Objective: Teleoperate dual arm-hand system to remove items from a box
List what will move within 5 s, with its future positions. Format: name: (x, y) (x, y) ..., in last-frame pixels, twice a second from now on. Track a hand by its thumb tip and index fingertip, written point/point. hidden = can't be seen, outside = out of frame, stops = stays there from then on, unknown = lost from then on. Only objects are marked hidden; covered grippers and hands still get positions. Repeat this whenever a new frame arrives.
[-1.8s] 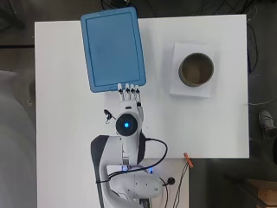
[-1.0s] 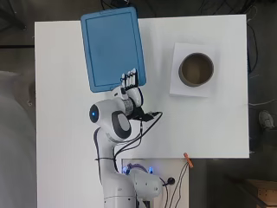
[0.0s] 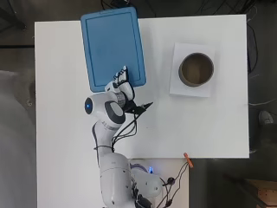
blue plastic lid: (113, 49) (113, 49) (112, 47) (109, 19) (109, 19) (109, 18) (111, 16) (112, 13) stops
five-fingered robot hand: (108, 90)/(116, 75) (113, 87)/(120, 74) (110, 83)/(116, 75) (108, 75)/(113, 61) (102, 109)/(104, 75) (100, 115)/(102, 73) (99, 102)/(103, 62) (98, 89)/(104, 51) (98, 75)/(107, 43) (99, 70)/(108, 42) (100, 74)/(108, 46)

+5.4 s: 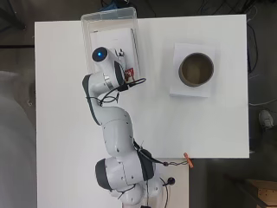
five-fingered robot hand: (103, 82)/(109, 56) (108, 91)/(112, 67) (113, 100)/(116, 77) (117, 104)/(122, 80) (115, 96)/(119, 76) (107, 94)/(112, 73) (102, 92)/(106, 71) (109, 100)/(114, 78) (111, 99)/(116, 76) (109, 95)/(114, 71) (105, 93)/(112, 66)

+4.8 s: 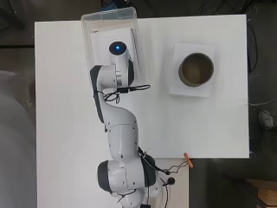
red snack packet: hidden hidden hidden (126, 67) hidden hidden hidden hidden (120, 61) (120, 61) hidden
five-fingered robot hand: (106, 91)/(112, 66) (105, 96)/(113, 67) (106, 95)/(114, 68) (106, 93)/(115, 69) (104, 85)/(113, 61) (102, 78)/(112, 53) (102, 72)/(113, 48) (108, 74)/(120, 53) (112, 74)/(124, 56) (114, 69)/(123, 54) (119, 74)/(127, 61)

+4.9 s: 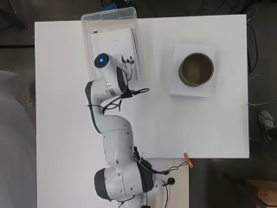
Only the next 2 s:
red snack packet: hidden (164, 83) (175, 82) (195, 80) (215, 78)
five-fingered robot hand: (112, 72)/(119, 58) (146, 82)/(156, 71) (171, 85)/(181, 75) (190, 83)/(200, 74) (209, 81)/(219, 72)

